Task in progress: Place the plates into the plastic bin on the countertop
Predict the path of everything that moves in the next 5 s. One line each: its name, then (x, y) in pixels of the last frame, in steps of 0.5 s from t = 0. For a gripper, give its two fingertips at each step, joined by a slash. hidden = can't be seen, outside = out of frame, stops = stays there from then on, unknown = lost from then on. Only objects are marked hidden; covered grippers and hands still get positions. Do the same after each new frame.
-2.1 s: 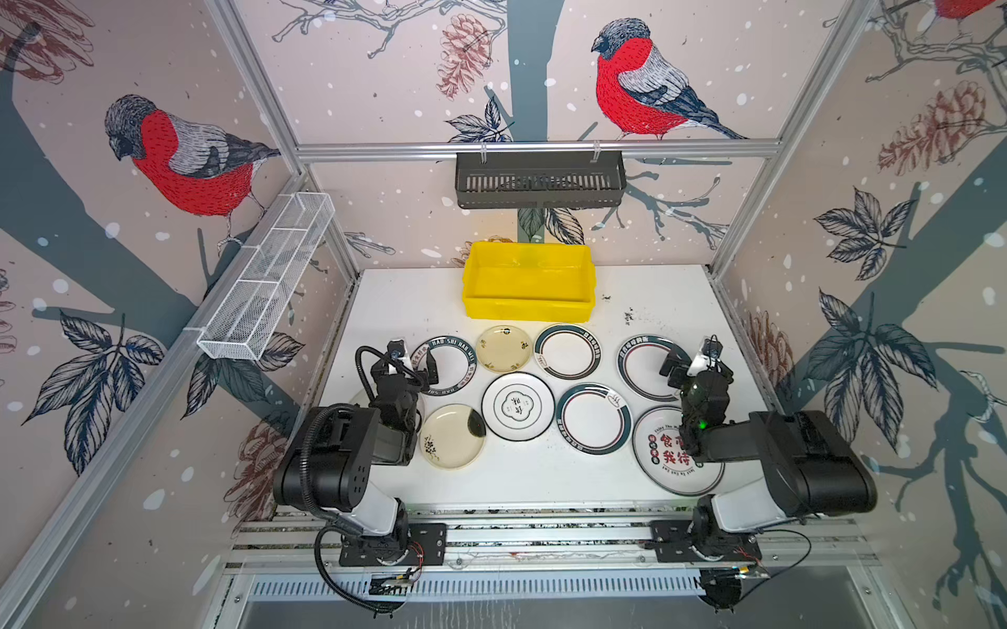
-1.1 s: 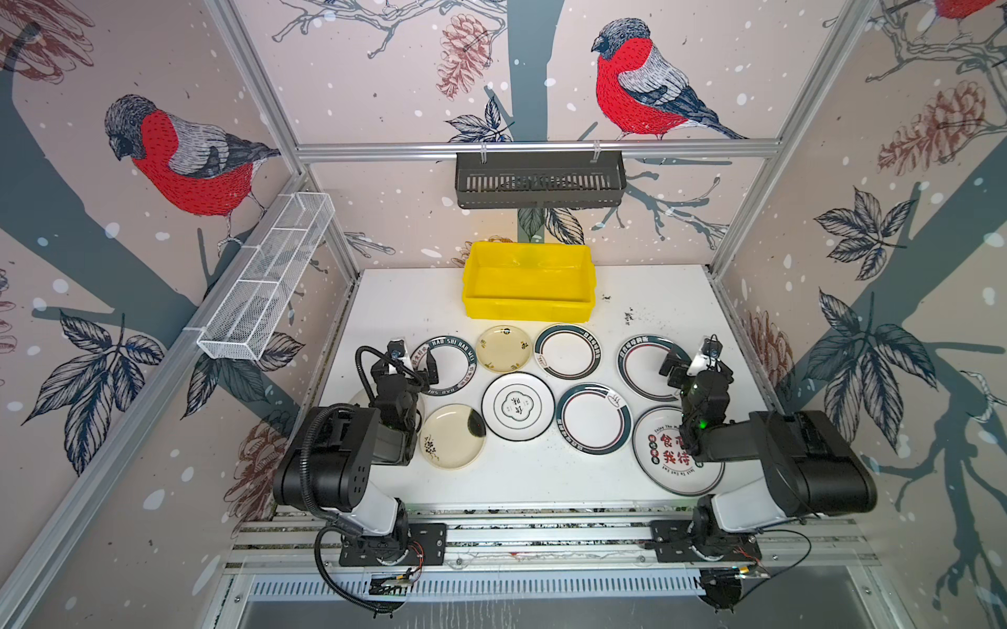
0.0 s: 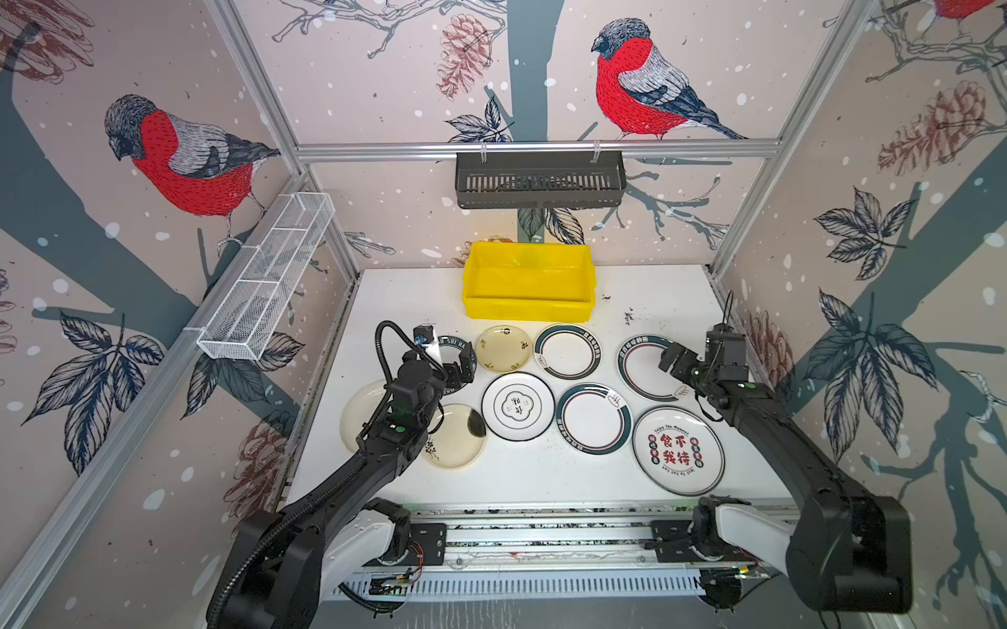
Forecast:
large teal-rimmed plate: (656, 368) (656, 368) (656, 368) (656, 368) (655, 367) (655, 366) (655, 365) (655, 364) (655, 362) (652, 344) (611, 343)
robot's left gripper: (431, 343)/(470, 344) (455, 338)/(494, 342) (466, 333)/(504, 337) (470, 333)/(506, 336) (470, 335)/(506, 338) (468, 335)/(505, 338) (468, 336)/(505, 338) (468, 337)/(505, 340) (467, 337)/(504, 341) (479, 341)/(514, 344) (520, 339)/(547, 344)
robot's right gripper: (663, 353)/(698, 373) (672, 381)/(695, 401) (679, 386)/(693, 402) (680, 384)/(688, 396) (679, 385)/(687, 397) (680, 383)/(686, 393) (681, 381)/(686, 389) (680, 384)/(683, 390) (683, 378)/(684, 380) (682, 357)/(684, 359) (643, 351)/(645, 352)

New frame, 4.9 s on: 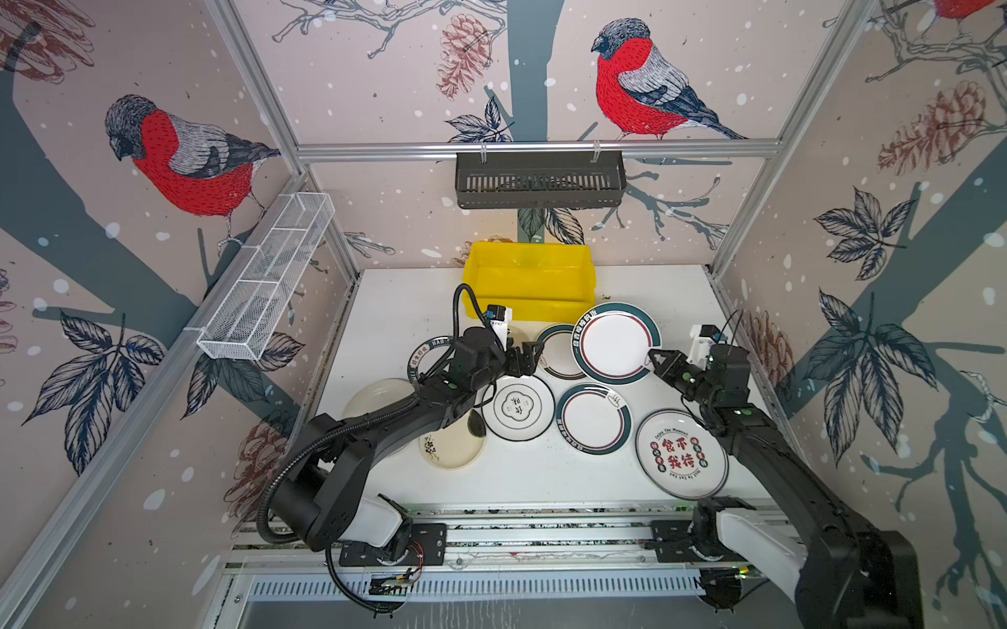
large teal-rimmed plate: (615, 343) (593, 344) (589, 340) (585, 335) (572, 318) (514, 277) (498, 263) (495, 273) (511, 285) stops
robot's left gripper: (514, 340)/(543, 345) (537, 338)/(558, 341) (548, 341)/(561, 342) (560, 334)/(561, 334) (540, 313)/(542, 313) (482, 279)/(484, 279) (473, 267)/(475, 266) (471, 275)/(475, 274) (466, 273)/(482, 269) (464, 287)/(492, 283) (465, 311)/(499, 311)
robot's right gripper: (650, 351)/(651, 353) (628, 349)/(630, 350) (619, 345)/(621, 346) (613, 344)/(621, 349) (616, 337)/(640, 350) (633, 343)/(661, 357) (643, 349)/(674, 363) (647, 354)/(678, 368) (651, 356)/(684, 372) (652, 386)/(688, 407) (634, 413)/(665, 437)

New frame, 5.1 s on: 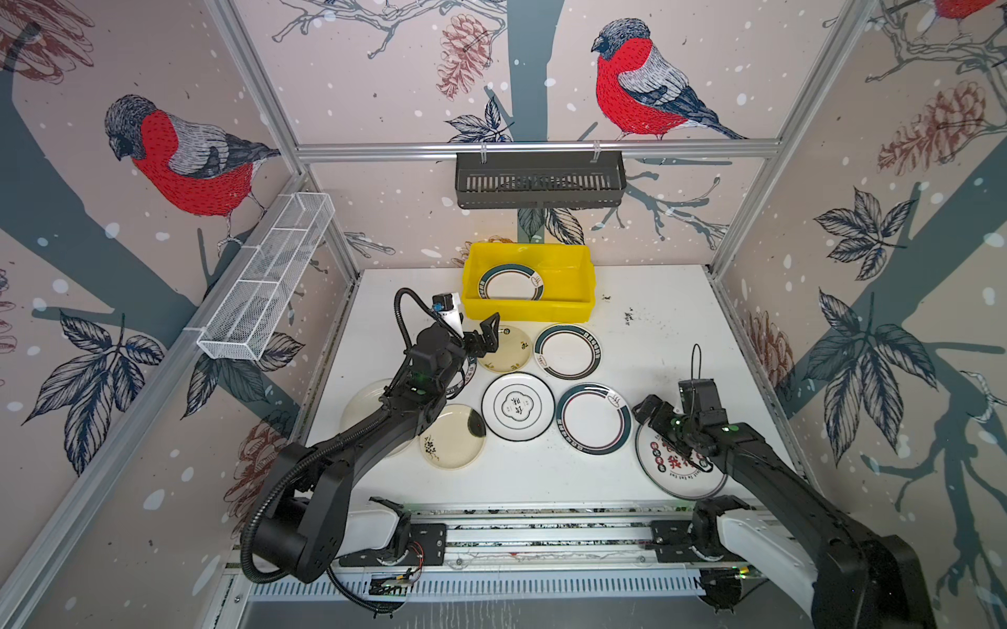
white plate with red characters: (681, 453) (680, 453) (680, 451) (676, 435) (673, 414) (661, 370) stops
robot's left gripper: (463, 315)/(498, 315) (456, 329)/(491, 328) (455, 330)/(490, 330) (453, 333)/(488, 333) (453, 336)/(489, 336) (452, 337)/(488, 338) (451, 349)/(487, 351) (463, 355)/(497, 360) (460, 348)/(495, 355) stops
robot's right gripper: (633, 410)/(663, 435) (637, 396)/(662, 424) (641, 386)/(668, 413) (640, 378)/(668, 404) (631, 361)/(660, 384) (615, 336)/(643, 354) (640, 337)/(670, 357) (663, 379)/(692, 406) (665, 392)/(691, 422) (665, 389)/(686, 419) (668, 393)/(681, 412)

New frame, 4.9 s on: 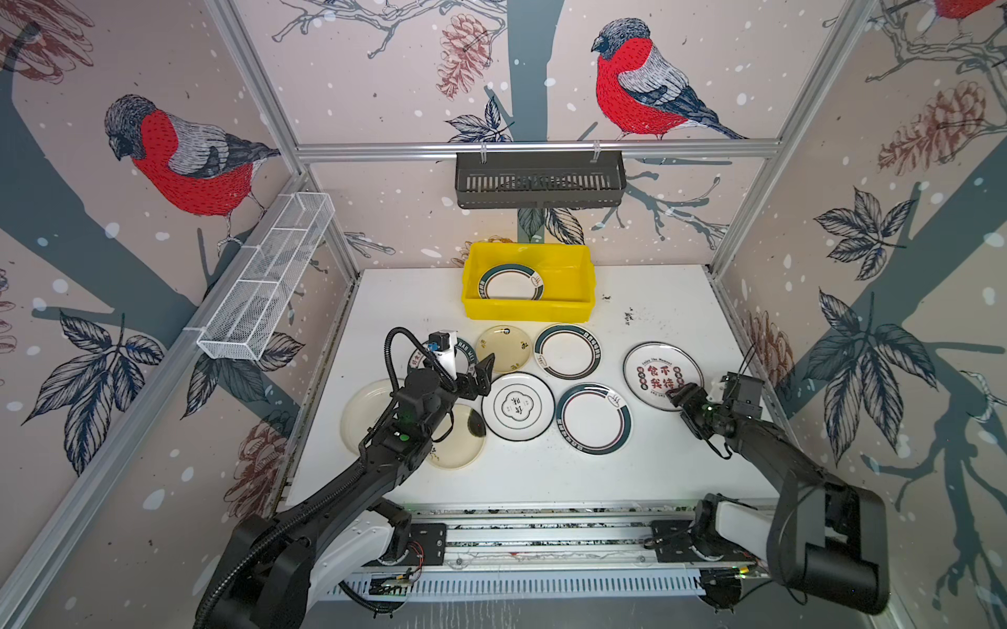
white plate with red characters: (662, 376) (661, 373) (661, 371) (655, 367) (656, 365) (646, 347) (614, 343) (602, 343) (598, 338) (582, 309) (524, 266)
robot's left gripper: (457, 349)/(493, 356) (457, 349)/(493, 355) (458, 348)/(494, 354) (458, 349)/(494, 355) (465, 352)/(499, 358) (496, 348)/(527, 352) (544, 349)/(562, 353) (561, 347)/(570, 349) (567, 342)/(569, 343) (548, 307)/(549, 307) (495, 272)/(496, 272)
robot's right gripper: (668, 393)/(681, 414) (676, 397)/(683, 407) (679, 398)/(684, 406) (679, 387)/(681, 389) (684, 385)/(685, 387) (677, 369)/(678, 371) (648, 357)/(649, 359) (637, 357)/(638, 358) (630, 356)/(636, 359) (629, 340)/(652, 348) (635, 342)/(659, 350)

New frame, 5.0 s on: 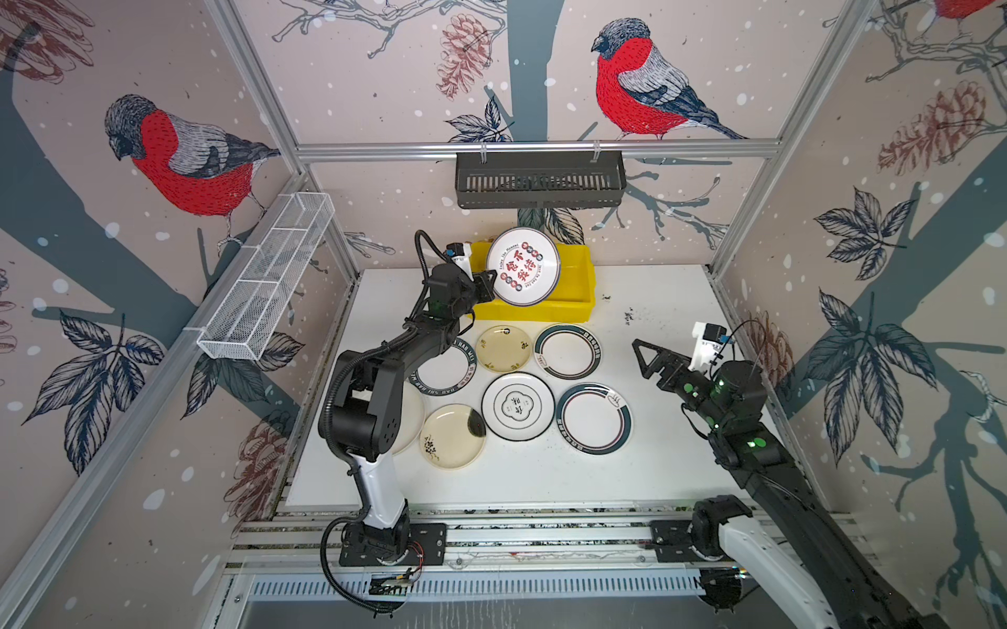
white plate with red characters: (524, 266) (510, 264) (502, 275) (514, 283) stops
teal-rimmed plate: (593, 418) (593, 418) (593, 418) (593, 418) (593, 418) (593, 418) (593, 418) (593, 418) (593, 418) (599, 411) (613, 394)
robot's left gripper: (495, 272)/(496, 272) (486, 268)/(487, 267) (479, 277)/(483, 276) (472, 274)/(493, 269) (466, 275)/(496, 269) (467, 299)/(500, 296) (456, 342)/(490, 340) (455, 363)/(487, 362) (472, 375)/(502, 375) (490, 368)/(519, 370) (497, 363)/(527, 364)
robot's right gripper: (635, 342)/(659, 350) (639, 345)/(664, 354) (636, 347)/(662, 357) (633, 345)/(660, 356) (624, 357)/(654, 370) (616, 385)/(647, 398) (618, 401)/(649, 415) (614, 410)/(641, 423) (617, 420)/(630, 426) (624, 418)/(626, 419) (638, 402)/(640, 403)

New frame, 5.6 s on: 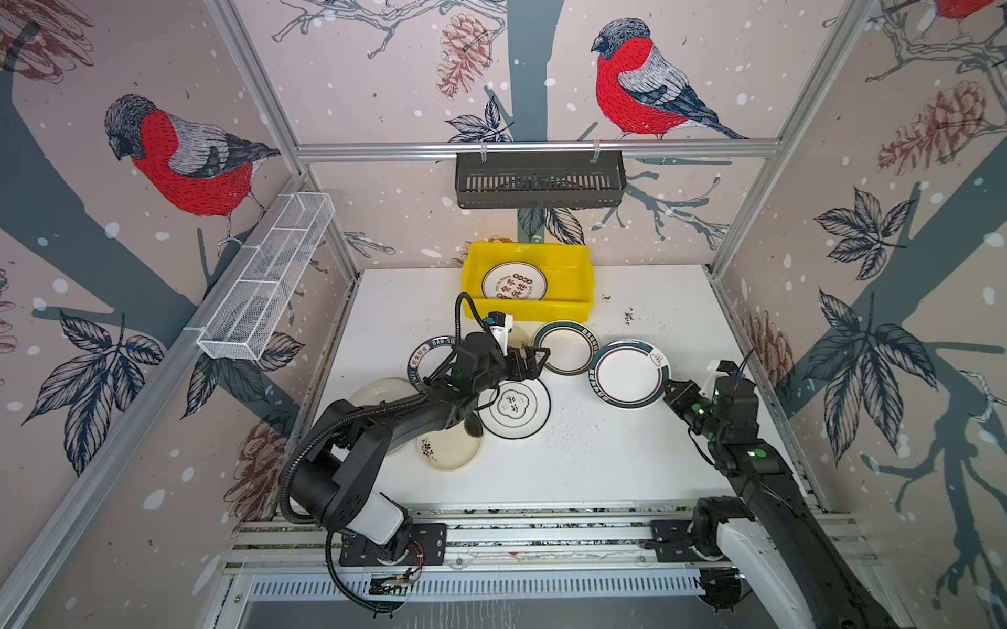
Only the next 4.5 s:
teal-rimmed plate: (629, 373) (613, 362) (603, 362) (604, 360) (575, 331) (537, 278) (524, 272) (514, 269) (513, 278) (511, 283)
robot's left gripper: (521, 350)/(549, 352) (549, 350)/(575, 353) (570, 352)/(582, 354) (580, 346)/(582, 346) (554, 320)/(555, 320) (513, 271)/(515, 271) (503, 266)/(505, 266) (495, 262)/(497, 262) (492, 262)/(502, 259) (485, 260)/(510, 253)
robot's right gripper: (665, 382)/(666, 383) (650, 368)/(651, 370) (639, 366)/(640, 367) (634, 368)/(639, 373) (631, 360)/(651, 375) (633, 362)/(655, 377) (631, 364)/(654, 379) stops

